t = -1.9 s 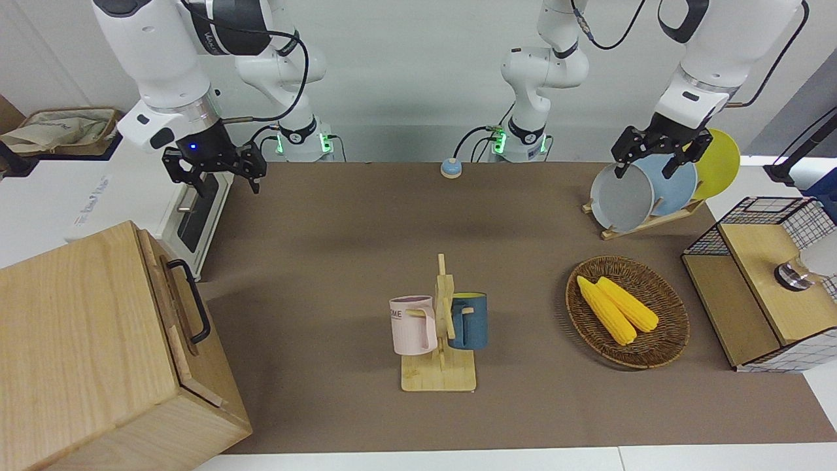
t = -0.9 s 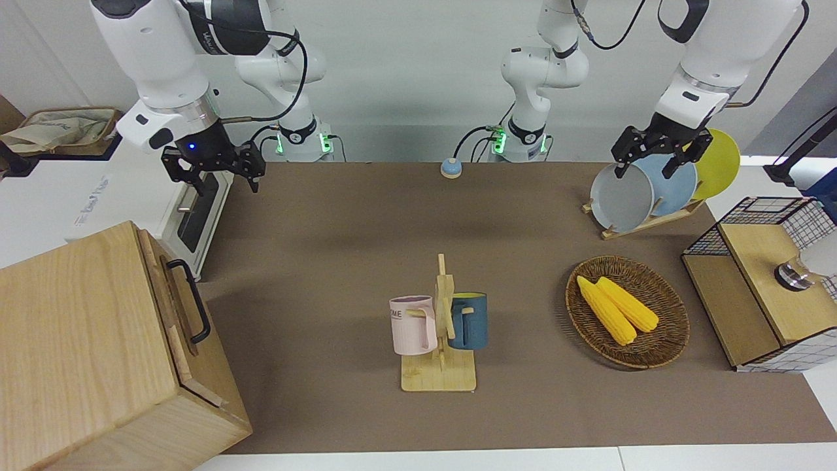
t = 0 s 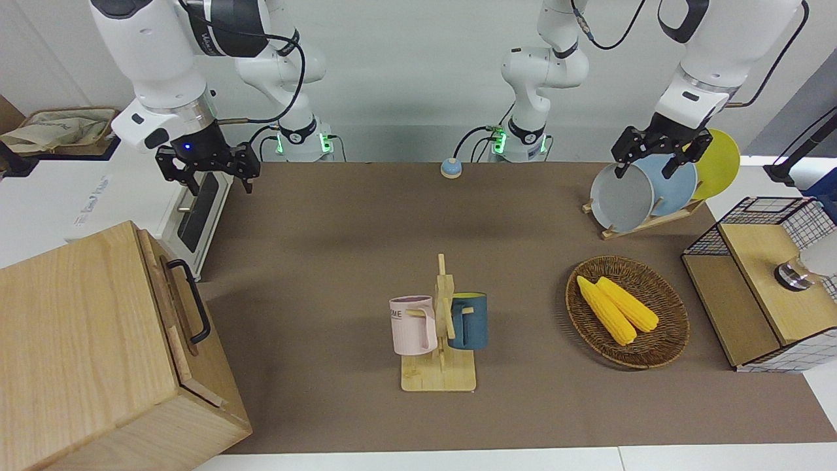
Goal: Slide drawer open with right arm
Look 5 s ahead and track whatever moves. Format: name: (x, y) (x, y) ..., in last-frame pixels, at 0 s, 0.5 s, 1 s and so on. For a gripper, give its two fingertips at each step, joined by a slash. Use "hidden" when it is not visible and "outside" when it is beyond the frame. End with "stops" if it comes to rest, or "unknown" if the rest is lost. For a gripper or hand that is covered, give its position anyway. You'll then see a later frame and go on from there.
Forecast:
robot's right gripper: (200, 192)/(249, 190) (198, 189)/(247, 188) (187, 185)/(240, 188) (184, 185)/(238, 193) (185, 218)/(235, 227) (196, 234)/(237, 248) (209, 254)/(240, 273) (190, 271)/(214, 293) (182, 280)/(203, 302) (182, 291)/(190, 299) (185, 294)/(189, 299)

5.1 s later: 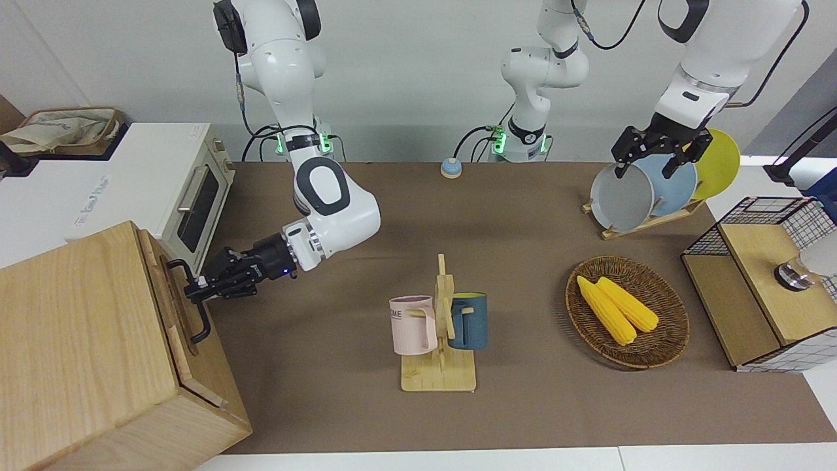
wooden drawer with black handle: (120, 340) (140, 333) (162, 324) (183, 315) (195, 310) (217, 300) (239, 291) (250, 287) stops
small green packet: hidden hidden (170, 307) (184, 301) (198, 294) (223, 283) (247, 273) (260, 267) stops
robot's right gripper: (185, 294)/(189, 299) (207, 285)/(211, 289) (231, 275)/(234, 280) (256, 265)/(259, 269) (270, 259)/(272, 263) (296, 248)/(298, 252) (319, 238)/(321, 242) (331, 233)/(332, 237) (331, 233)/(332, 237) (330, 236)/(332, 241) (337, 227)/(343, 249)

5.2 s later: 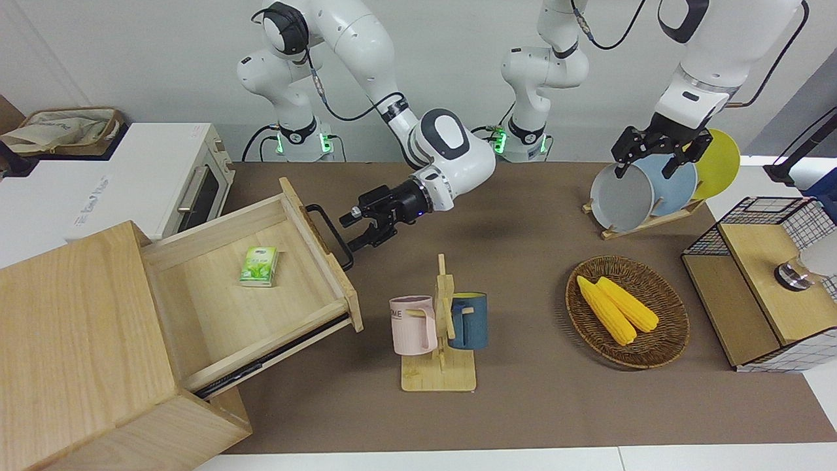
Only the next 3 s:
robot's right gripper: (342, 224)/(349, 247) (350, 216)/(367, 236) (344, 190)/(376, 207) (299, 170)/(344, 183) (247, 161)/(296, 168) (219, 167)/(268, 169) (207, 178)/(254, 174)

